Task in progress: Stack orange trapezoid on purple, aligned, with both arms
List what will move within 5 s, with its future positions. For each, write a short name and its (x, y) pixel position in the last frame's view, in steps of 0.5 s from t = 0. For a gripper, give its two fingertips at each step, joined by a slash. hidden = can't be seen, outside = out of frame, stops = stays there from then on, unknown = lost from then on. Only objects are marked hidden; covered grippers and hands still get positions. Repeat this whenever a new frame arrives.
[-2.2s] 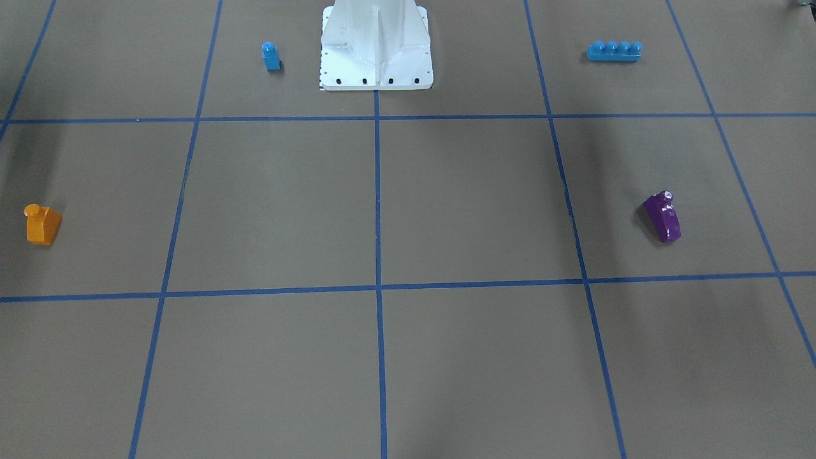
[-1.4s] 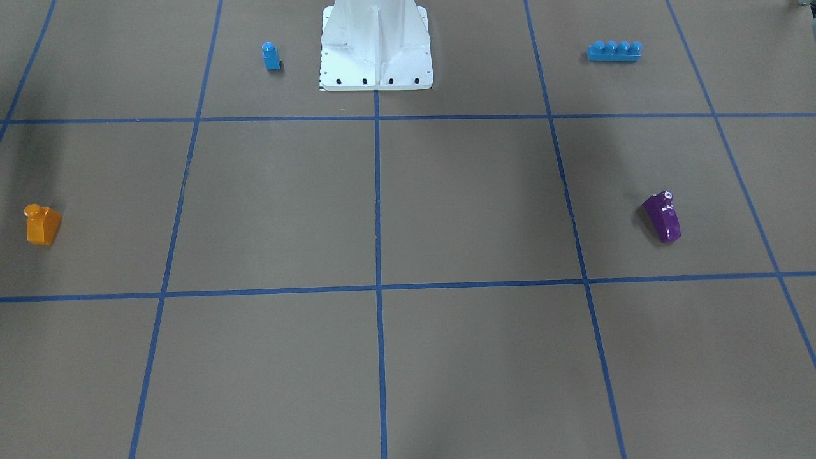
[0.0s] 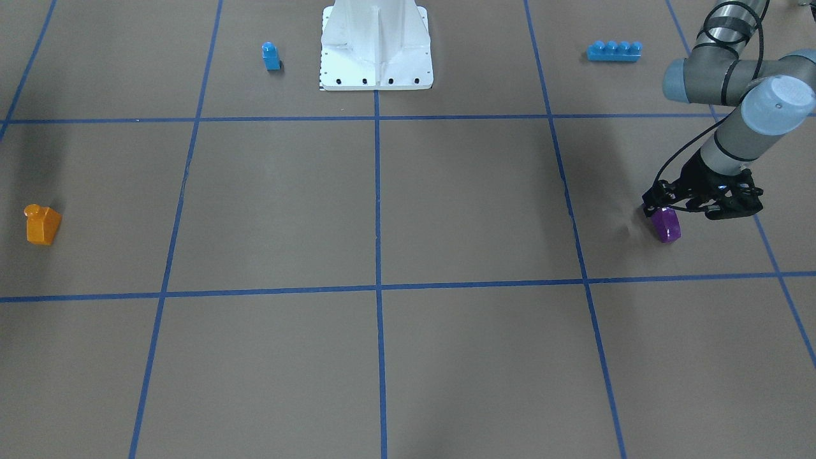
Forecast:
purple trapezoid block: (663, 217) (661, 217) (614, 214) (548, 215) (431, 231) (373, 246) (370, 254) stops
robot's left gripper: (684, 211)/(646, 215) (663, 214)/(647, 215) (642, 200)/(626, 198) (550, 211)/(532, 205) (423, 220)/(407, 212) (381, 250)/(366, 242) (382, 253)/(367, 245) (386, 254)/(372, 246) (387, 255)/(356, 236) (394, 265)/(355, 240) (403, 260)/(359, 234)
robot's right gripper: outside outside outside outside outside outside outside outside outside outside (30, 208)/outside

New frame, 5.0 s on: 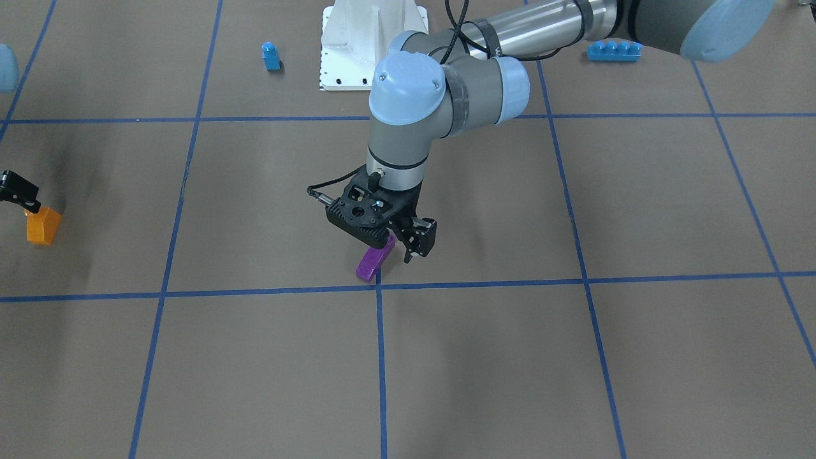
orange trapezoid block: (42, 224) (42, 224) (42, 224) (42, 224) (44, 226) (48, 229) (122, 237) (198, 244) (265, 243) (328, 238) (378, 234)
robot's left gripper: (404, 259)/(361, 232) (426, 246)/(380, 220) (428, 245)/(383, 220) (429, 245)/(383, 219) (432, 245)/(386, 219) (437, 243)/(391, 217) (479, 245)/(432, 221) (586, 264)/(536, 240) (724, 253)/(670, 230) (800, 239)/(742, 217) (814, 236)/(756, 214)
robot's right gripper: (31, 209)/outside (50, 218)/outside (53, 220)/(2, 220) (55, 220)/(13, 220) (58, 219)/(19, 219) (54, 222)/(36, 223) (56, 234)/(38, 234) (194, 246)/(176, 241) (329, 214)/(311, 209) (383, 224)/(367, 215) (389, 233)/(375, 223)

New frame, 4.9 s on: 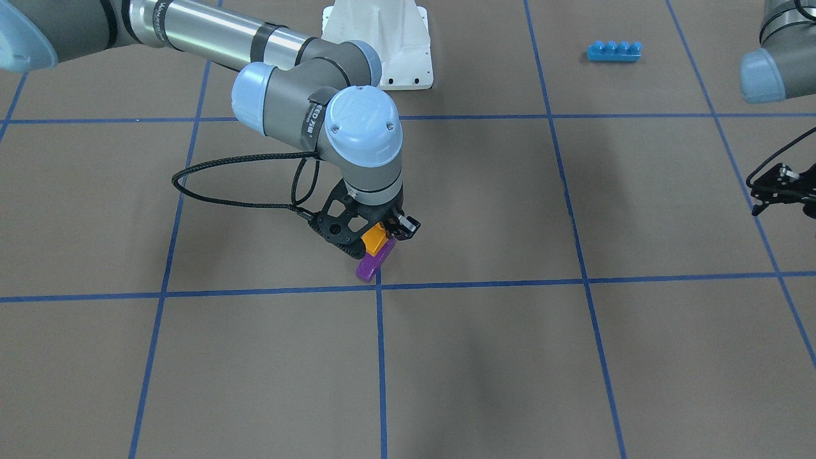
robot's left gripper: (814, 236)/(755, 214) (813, 236)/(755, 215) (813, 236)/(755, 215) (812, 236)/(755, 215) (812, 236)/(754, 216) (812, 237)/(754, 216) (812, 237)/(754, 216) (812, 238)/(754, 217) outside/(772, 215) outside outside
robot's right gripper: (390, 233)/(375, 223) (392, 231)/(378, 220) (391, 234)/(378, 223) (388, 237)/(375, 226) (388, 242)/(375, 232) (387, 242)/(374, 232) (391, 243)/(374, 230) (402, 253)/(365, 225) (361, 262)/(316, 235) (112, 289)/(56, 279) outside

